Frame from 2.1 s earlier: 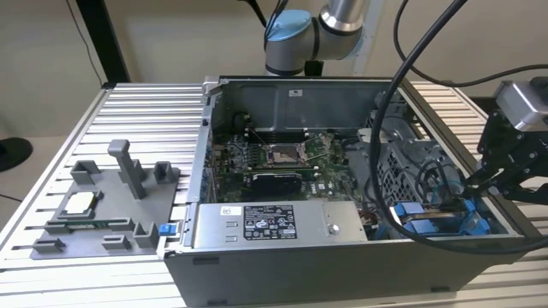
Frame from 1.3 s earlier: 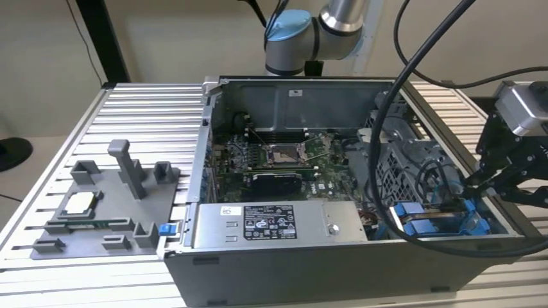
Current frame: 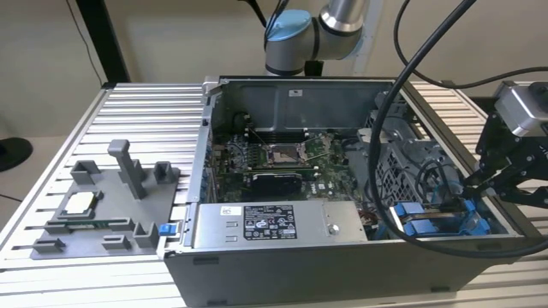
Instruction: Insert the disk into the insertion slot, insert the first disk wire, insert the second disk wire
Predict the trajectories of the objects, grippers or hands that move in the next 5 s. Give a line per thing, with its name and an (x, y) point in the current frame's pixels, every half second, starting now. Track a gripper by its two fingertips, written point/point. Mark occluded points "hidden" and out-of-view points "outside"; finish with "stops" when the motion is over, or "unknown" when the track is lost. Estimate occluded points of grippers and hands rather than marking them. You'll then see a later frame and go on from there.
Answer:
black disk wire: (438, 177) (438, 177) (438, 177) (438, 177) (438, 177) (439, 174) (439, 171) (438, 167) (435, 165) (433, 163) (429, 163)
gripper: (466, 157)/(493, 213) (472, 188)/(472, 188) (471, 188)/(471, 188) (471, 188)/(471, 188) (471, 188)/(471, 188) (473, 185)/(473, 185) (474, 180)/(474, 180) (472, 175)/(472, 175) (467, 173)/(467, 173) (461, 171)/(461, 171) (455, 170)/(455, 170)

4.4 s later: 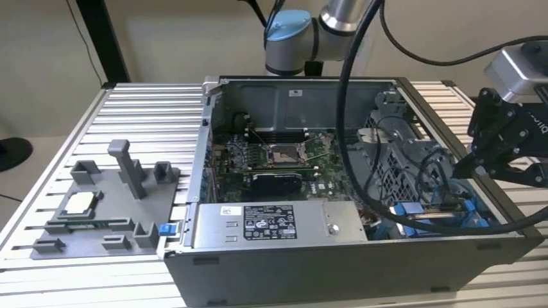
black disk wire: (433, 163) (430, 163) (426, 163) (423, 163) (422, 164) (422, 165) (422, 167) (422, 169) (423, 171) stops
gripper: (462, 171)/(462, 171) (456, 170)/(456, 170) (450, 170)/(450, 170) (443, 171)/(443, 171) (438, 173)/(438, 173) (439, 175)/(439, 175) (441, 176)/(441, 176) (442, 178)/(442, 178) (442, 180)/(442, 180) (445, 181)/(445, 181) (445, 184)/(445, 184)

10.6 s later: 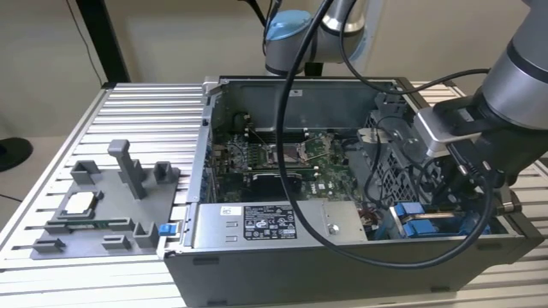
gripper: (441, 197)/(441, 197) (441, 197)/(441, 197) (441, 198)/(441, 198) (440, 199)/(440, 199) (429, 170)/(459, 225) (429, 169)/(459, 224) (429, 167)/(460, 222) (432, 161)/(464, 217) (436, 154)/(469, 211) (439, 149)/(473, 205) (439, 147)/(473, 204)

